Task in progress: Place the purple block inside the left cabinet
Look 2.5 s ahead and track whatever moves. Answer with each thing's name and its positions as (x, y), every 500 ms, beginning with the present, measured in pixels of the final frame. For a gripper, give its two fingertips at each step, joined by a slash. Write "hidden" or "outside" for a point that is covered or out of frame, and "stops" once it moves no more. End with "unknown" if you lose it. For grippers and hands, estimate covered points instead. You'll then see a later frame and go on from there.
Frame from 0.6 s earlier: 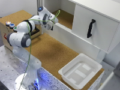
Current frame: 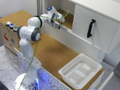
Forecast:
gripper: (60, 20)/(58, 20) (63, 19)/(61, 19) (63, 18)/(59, 17) (61, 18)/(56, 16) (56, 20)/(52, 18) (55, 26)/(48, 24)

